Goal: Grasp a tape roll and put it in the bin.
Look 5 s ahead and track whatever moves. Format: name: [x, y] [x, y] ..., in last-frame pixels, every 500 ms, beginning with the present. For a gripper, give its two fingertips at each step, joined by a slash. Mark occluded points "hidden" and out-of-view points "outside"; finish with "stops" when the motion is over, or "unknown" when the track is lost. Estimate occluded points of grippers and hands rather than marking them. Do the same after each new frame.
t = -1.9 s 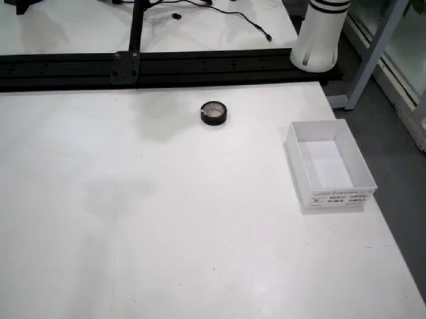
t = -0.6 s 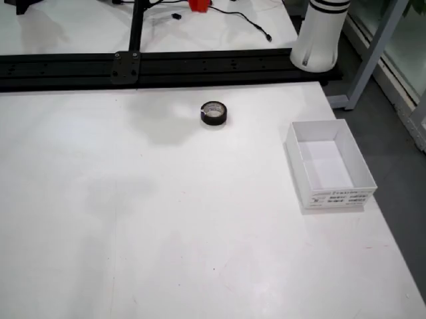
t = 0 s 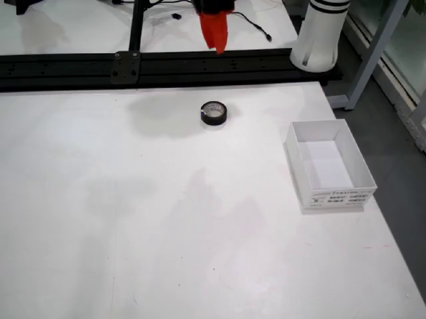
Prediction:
black tape roll: [214, 113] [214, 113] [214, 113] [214, 113] [214, 114] [214, 118] [212, 110] [226, 87] [271, 87] [316, 86] [329, 107]
red robot gripper: [212, 47]/[220, 53] [213, 76]/[221, 82] [214, 90]/[222, 96] [215, 105]/[222, 110] [214, 116]/[222, 122] [214, 121]/[222, 127] [211, 112]/[220, 119] [228, 87]/[238, 94] [276, 86]/[287, 93] [323, 84]/[336, 92] [336, 106]/[348, 114]

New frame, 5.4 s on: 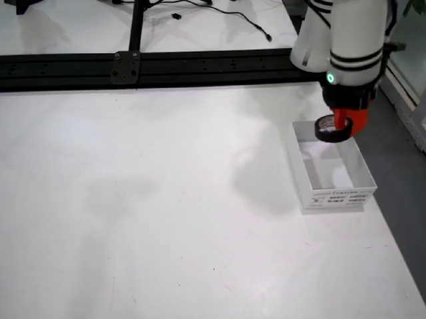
black tape roll: [333, 128] [331, 149] [322, 159] [317, 160] stops
red robot gripper: [340, 128]/[351, 136] [329, 143]/[342, 148] [323, 154]/[335, 157] [320, 146]/[325, 148] [299, 102]/[304, 103] [249, 43]/[254, 43] outside outside outside outside outside

